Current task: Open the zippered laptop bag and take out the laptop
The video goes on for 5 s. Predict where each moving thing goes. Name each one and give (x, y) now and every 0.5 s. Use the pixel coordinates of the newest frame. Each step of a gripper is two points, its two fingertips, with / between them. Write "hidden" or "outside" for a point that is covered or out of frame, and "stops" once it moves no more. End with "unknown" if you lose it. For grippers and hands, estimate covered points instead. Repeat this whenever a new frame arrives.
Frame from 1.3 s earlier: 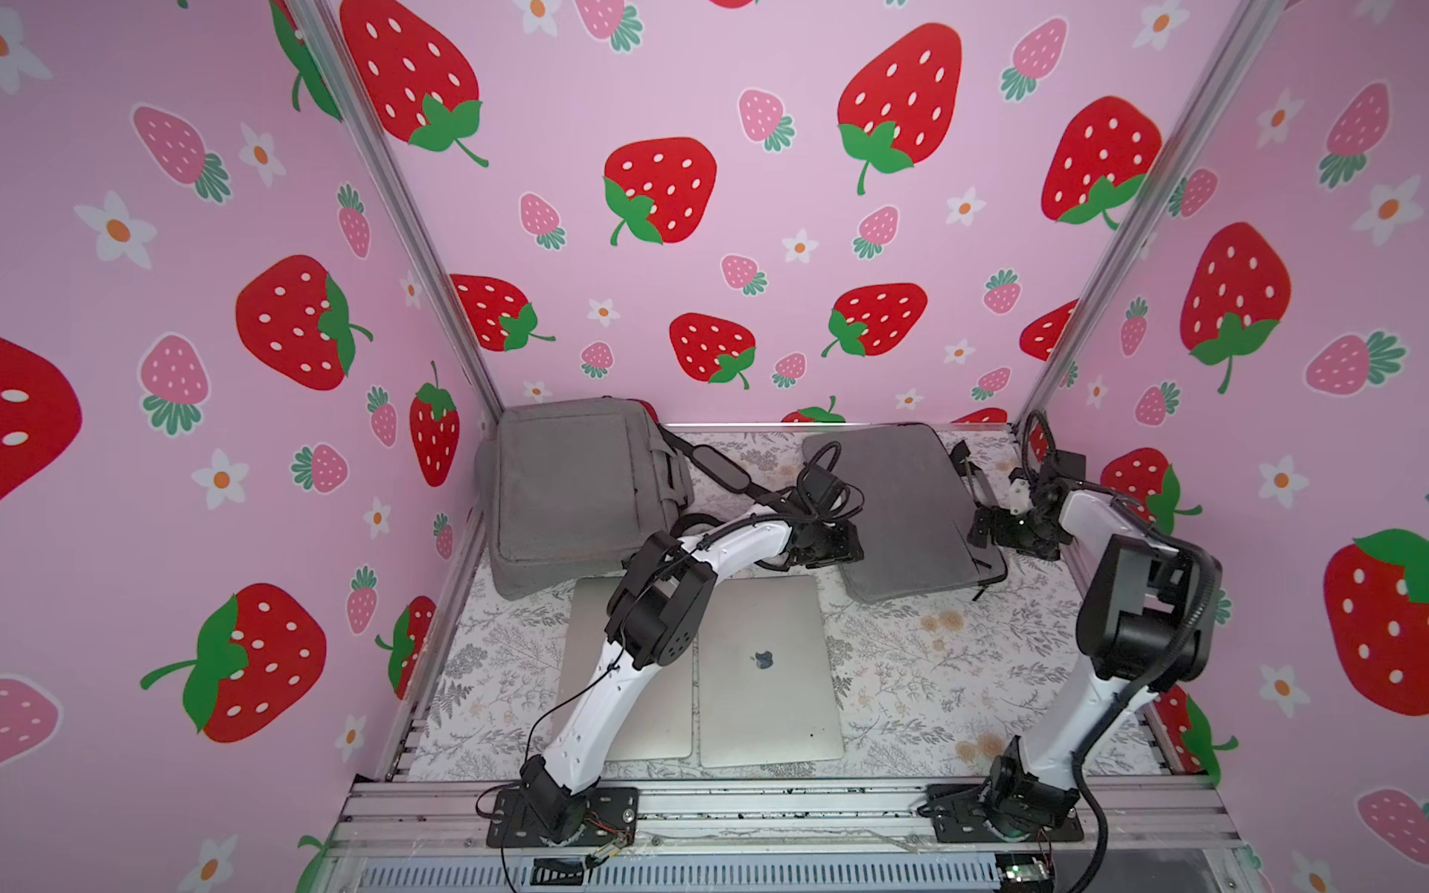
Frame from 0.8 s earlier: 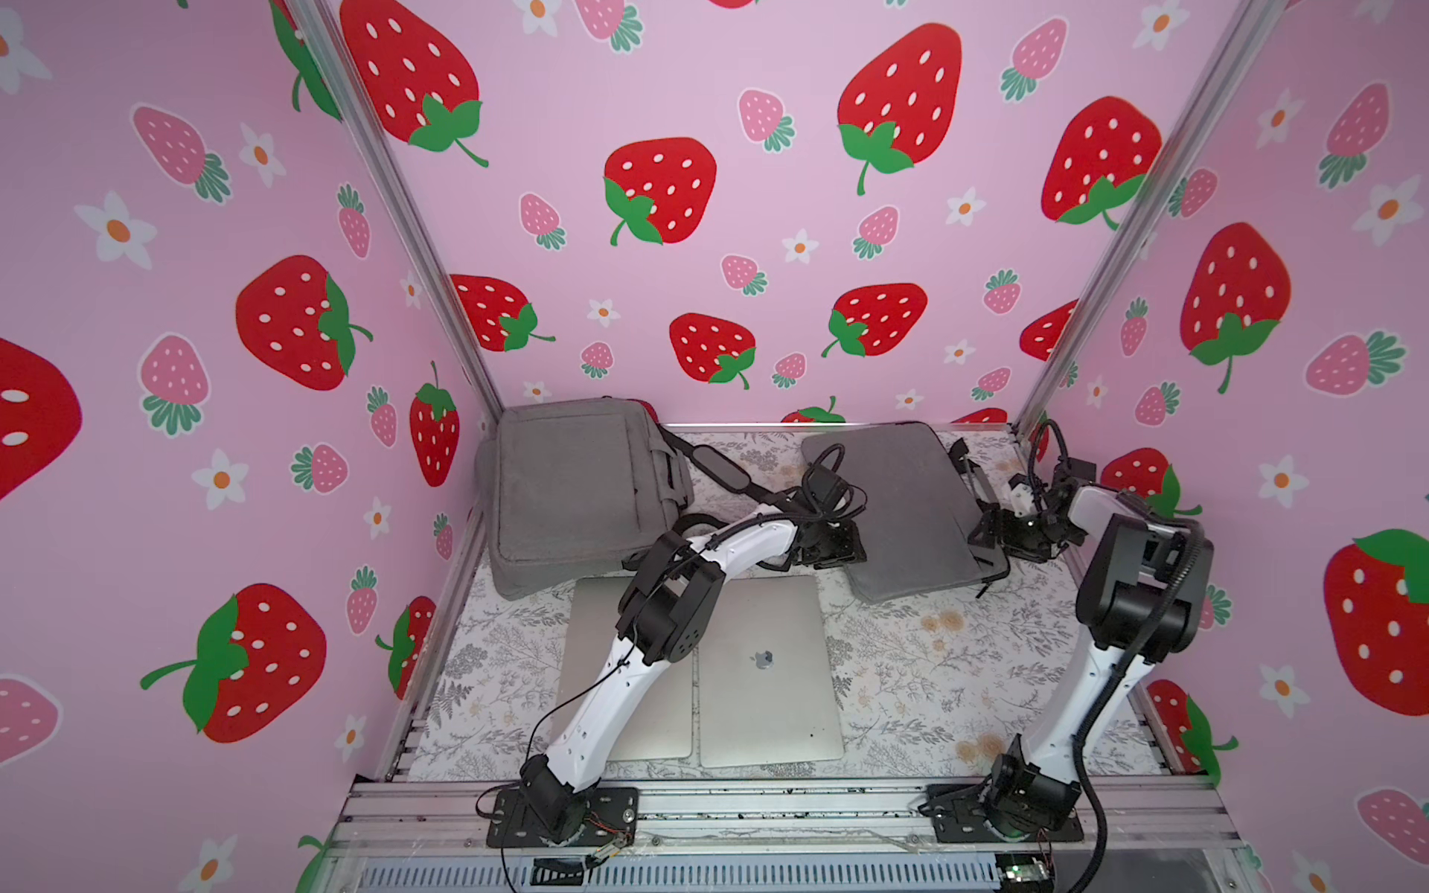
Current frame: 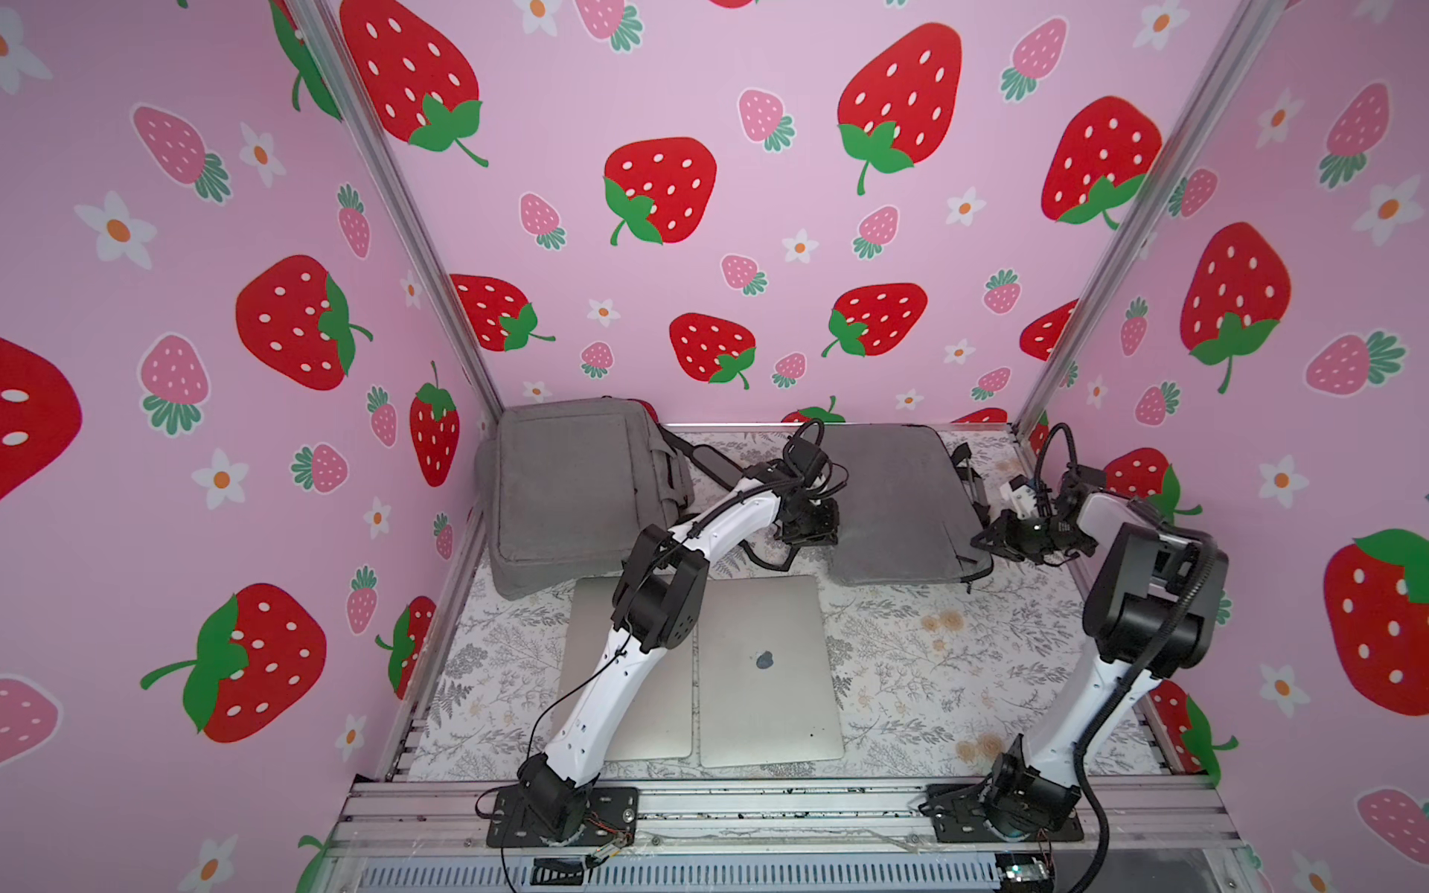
gray zippered laptop bag: (900, 505) (865, 504) (830, 503) (795, 502) stops
robot's left gripper: (837, 542)/(839, 541) (784, 530)/(786, 529) (738, 530)/(740, 529) (716, 525)/(729, 524) (752, 512)/(768, 522) (773, 566)/(779, 585) (767, 567)/(768, 579) (769, 568)/(769, 569) stops
robot's right gripper: (970, 543)/(973, 545) (918, 554)/(920, 555) (873, 555)/(874, 556) (857, 556)/(861, 559) (862, 548)/(887, 557) (868, 590)/(900, 593) (843, 597)/(871, 599) (833, 598)/(850, 600) (833, 588)/(846, 589) (847, 583)/(848, 583) (867, 593)/(868, 593)

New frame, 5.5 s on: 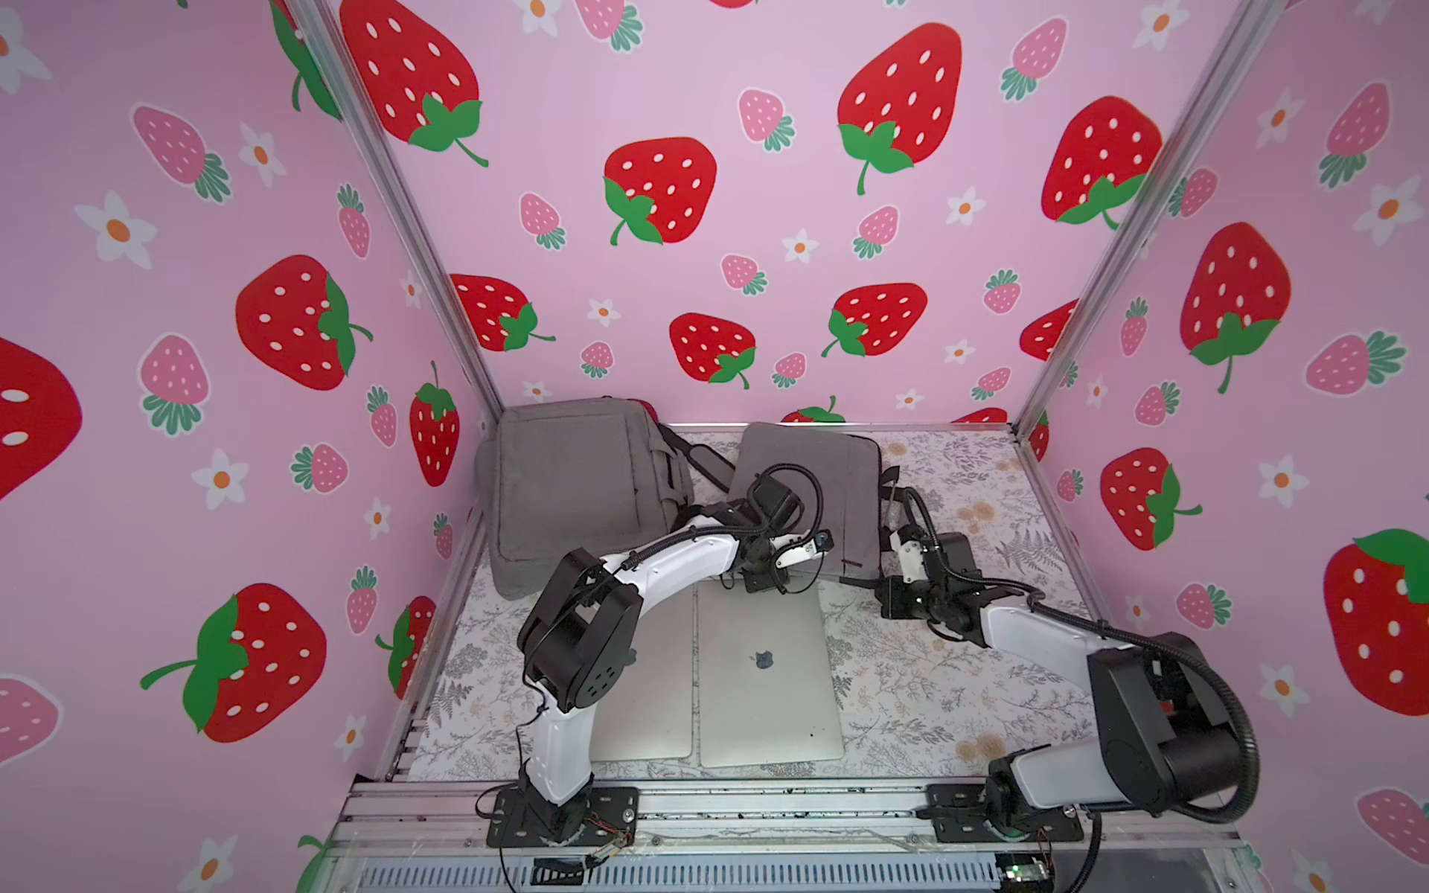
gray zippered laptop bag: (804, 502) (797, 502) (794, 504) (790, 506) (789, 508) (792, 510) (794, 510) (793, 511) (806, 505) (849, 505) (848, 500)
robot's left gripper: (772, 567)/(773, 568) (759, 567)/(759, 568) (758, 569)/(759, 569) (754, 569)/(758, 575) (730, 565)/(746, 565) (708, 588)/(723, 575) (712, 585)/(725, 570) (708, 589)/(718, 575) (713, 554)/(714, 553) (735, 500)/(736, 499) (740, 501)/(749, 494)
robot's right gripper: (881, 592)/(881, 592) (882, 591)/(902, 594) (853, 567)/(873, 579) (849, 561)/(849, 562) (850, 566)/(851, 567) (850, 569)/(851, 570) (849, 570)/(850, 571) (850, 569)/(850, 570) (848, 566)/(848, 567) (833, 570)/(834, 571) (827, 567)/(827, 568)

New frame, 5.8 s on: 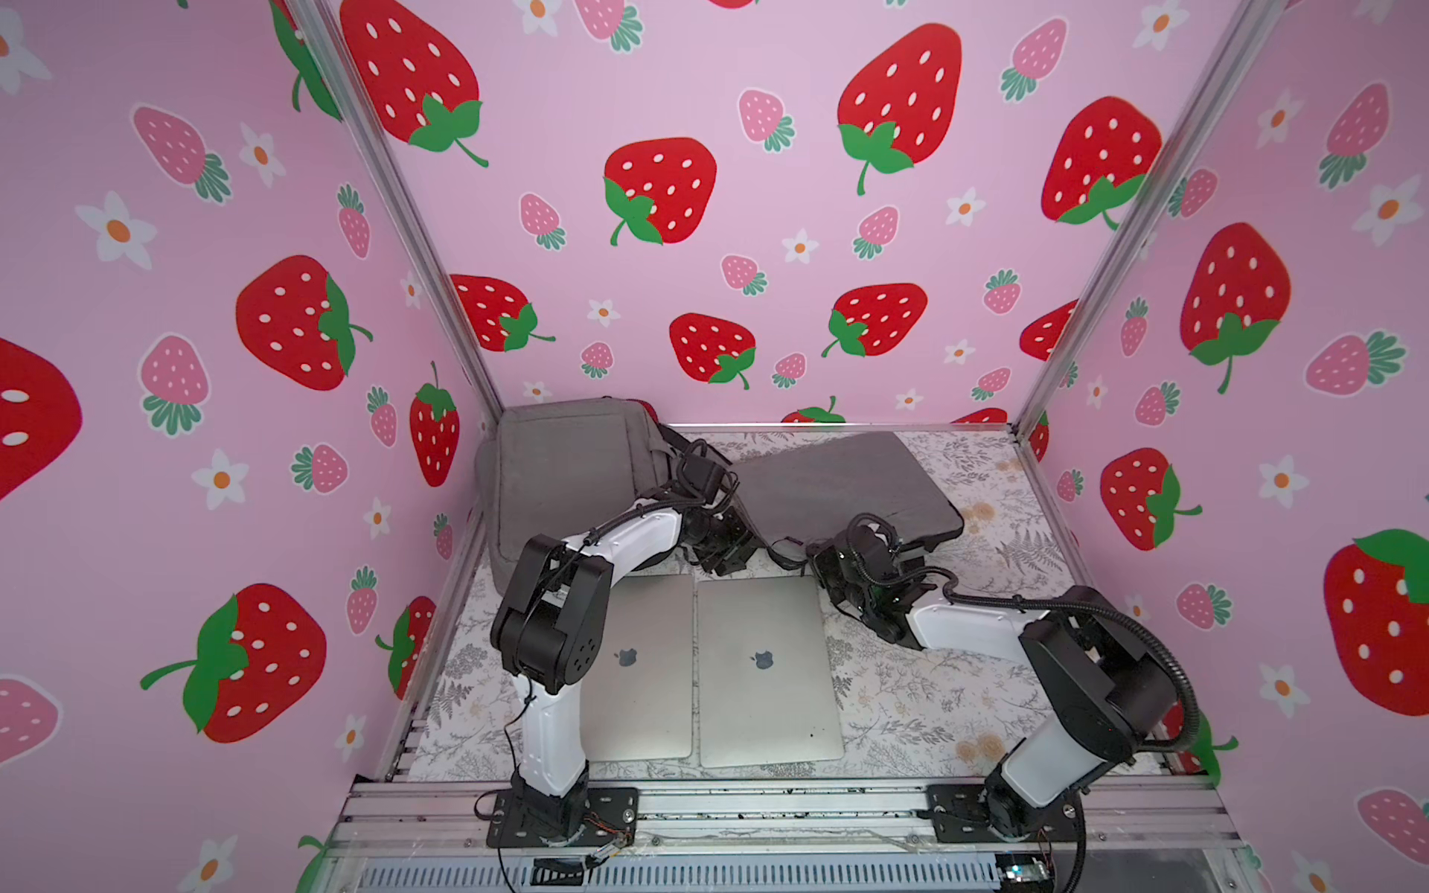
robot's left gripper: (746, 562)/(764, 544) (760, 566)/(774, 544) (763, 558)/(776, 536) (775, 548)/(777, 544) stops
robot's right gripper: (810, 548)/(810, 549) (811, 544)/(812, 545) (806, 544)/(806, 545) (803, 546)/(804, 547) (789, 553)/(801, 563) (791, 586)/(808, 583) (785, 569)/(800, 562) (776, 572)/(786, 568) (772, 571)/(779, 569) stops

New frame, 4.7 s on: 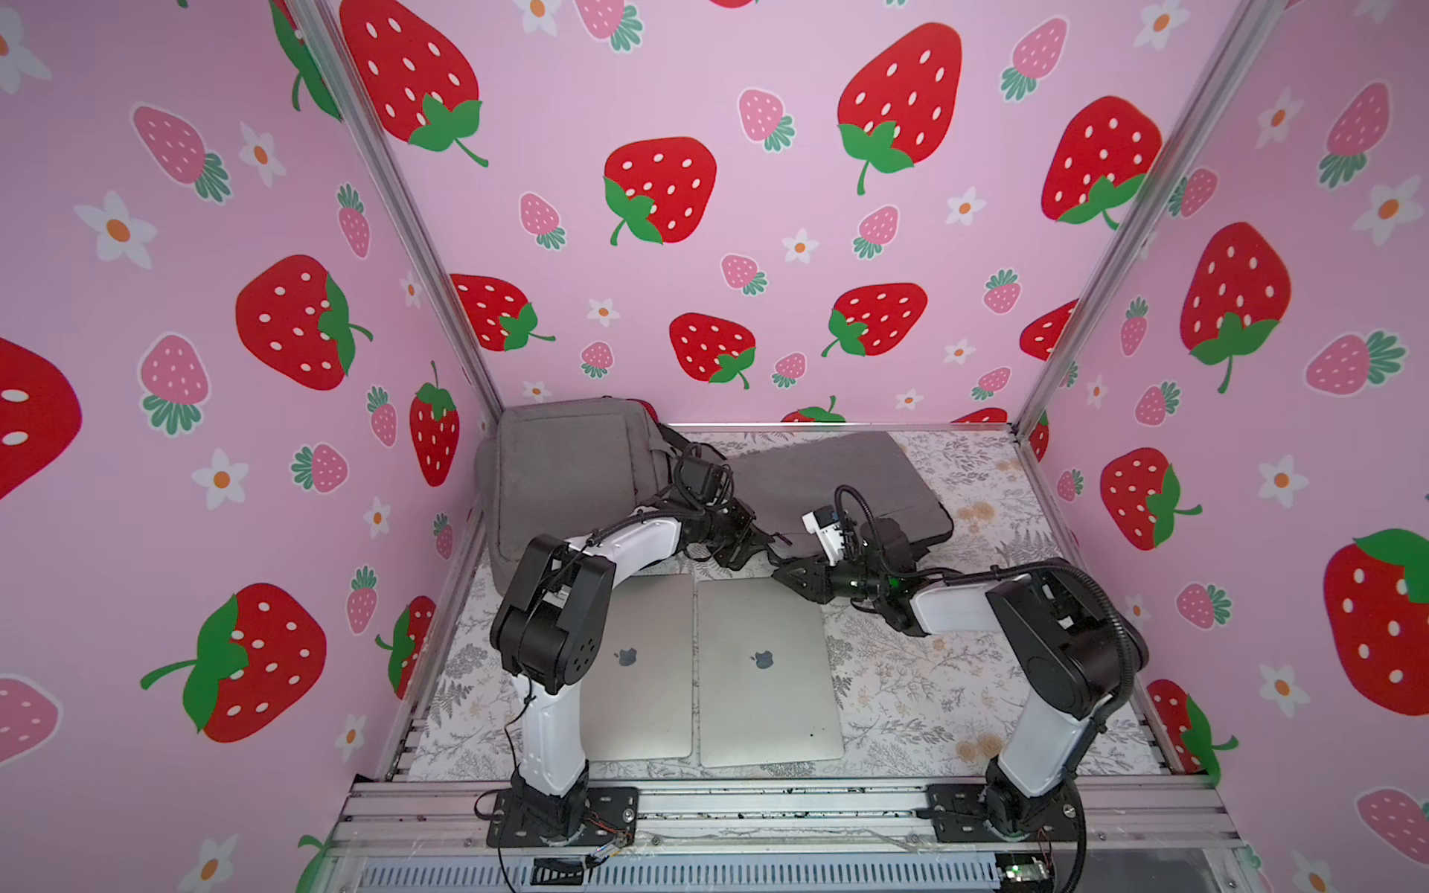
robot's right gripper: (775, 574)/(779, 573) (777, 578)/(783, 576) (780, 579)/(789, 577) (776, 580)/(787, 576) (788, 577)/(792, 575) (798, 574)/(798, 574) (834, 580)/(834, 580) (900, 561)/(900, 561) (959, 551)/(959, 551) (951, 536)/(958, 536) (924, 537)/(947, 552)

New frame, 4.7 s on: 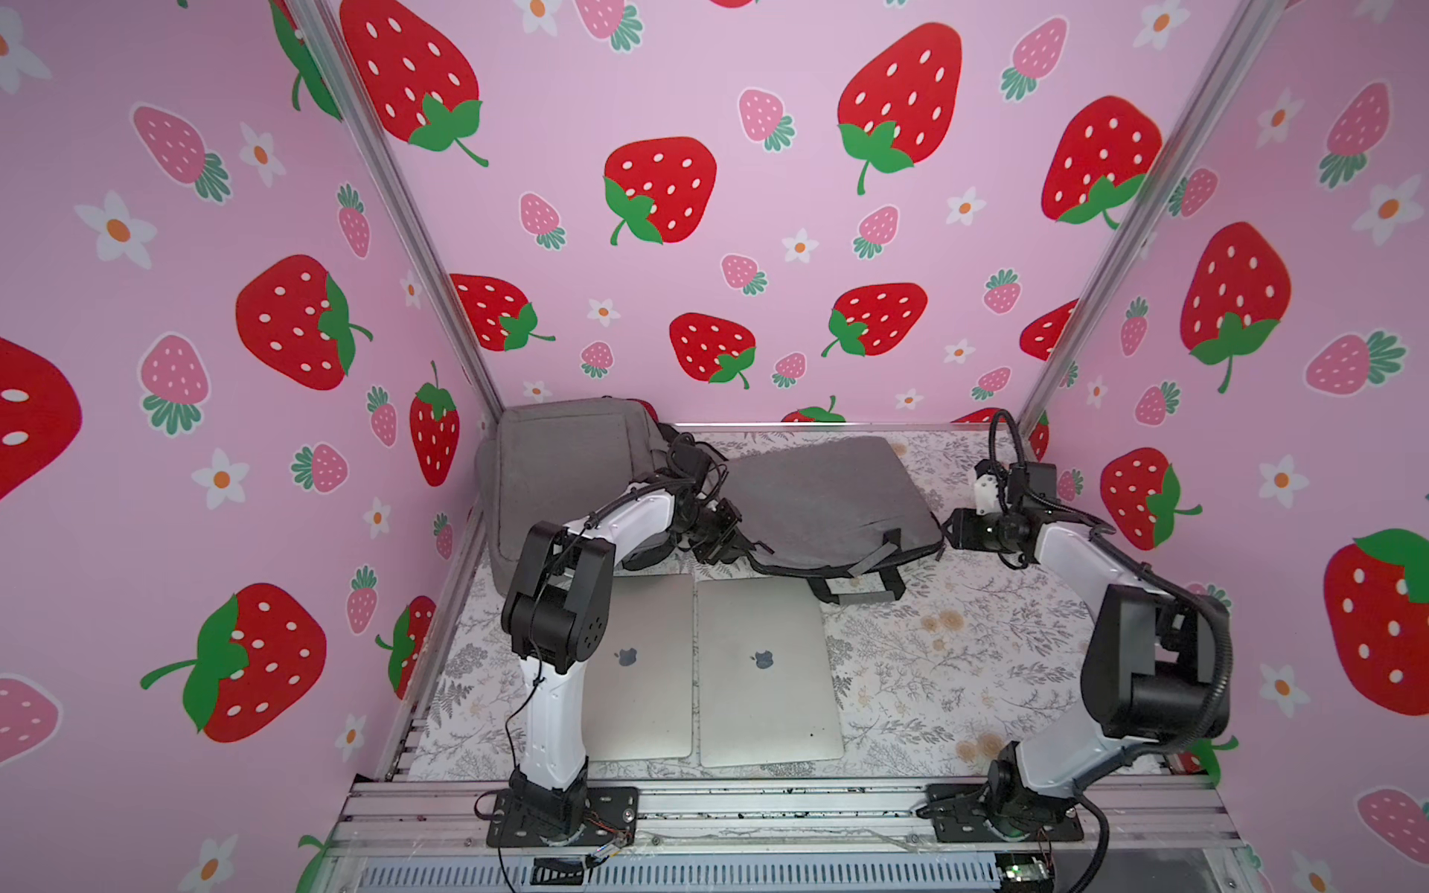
robot's left gripper: (753, 552)/(755, 549) (748, 550)/(760, 541) (756, 518)/(776, 521) (810, 550)/(823, 573) (800, 557)/(806, 581) (802, 560)/(802, 561) (804, 508)/(805, 509) (820, 505)/(821, 505) (818, 496)/(819, 497) (812, 483)/(813, 484) (812, 481)/(813, 481)
robot's right gripper: (945, 528)/(965, 531) (901, 544)/(929, 570) (914, 535)/(949, 563) (921, 553)/(961, 579) (915, 575)/(954, 600) (907, 582)/(942, 608) (881, 566)/(896, 588) (852, 520)/(859, 541) (827, 497)/(830, 516) (816, 505)/(817, 524) (799, 505)/(799, 520)

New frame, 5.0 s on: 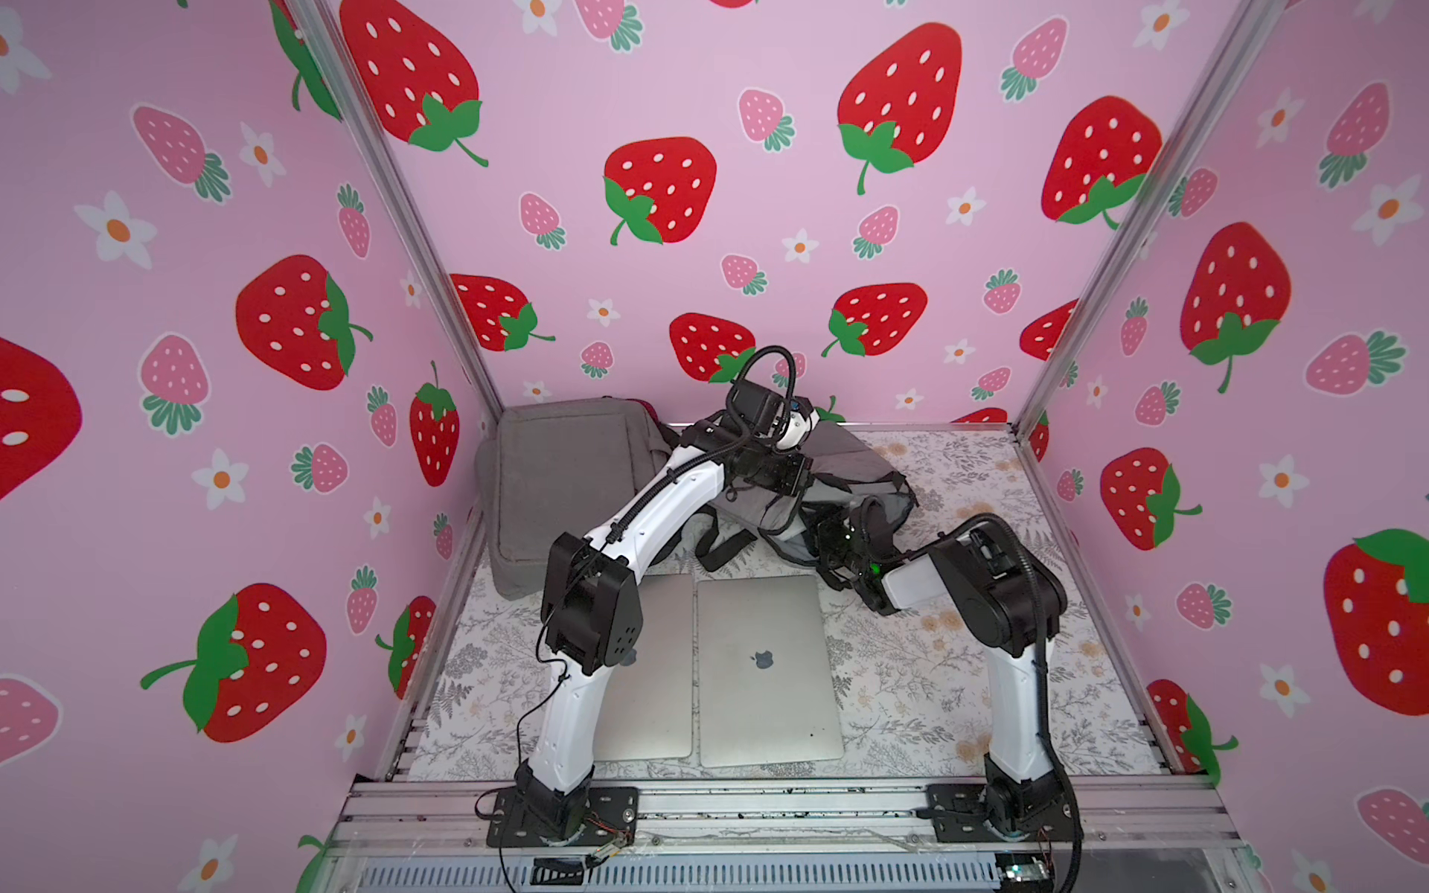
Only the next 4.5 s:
silver laptop: (813, 498) (815, 496) (822, 497) (857, 513) (933, 563) (935, 539) (922, 510) (905, 490) (893, 472) (887, 456)
robot's left gripper: (813, 481)/(813, 481) (814, 482)/(815, 482) (812, 497)/(813, 498) (811, 498)/(811, 498) (814, 517)/(817, 518) (800, 514)/(828, 521) (806, 494)/(833, 480) (839, 507)/(857, 492) (843, 497)/(853, 485) (842, 481)/(845, 475)
robot's right gripper: (798, 504)/(799, 519) (798, 502)/(797, 506) (814, 517)/(815, 521) (855, 545)/(857, 550) (931, 588)/(933, 593) (950, 568)/(952, 573) (937, 540)/(938, 544) (924, 521)/(924, 525) (917, 504)/(917, 508) (913, 491)/(912, 495)

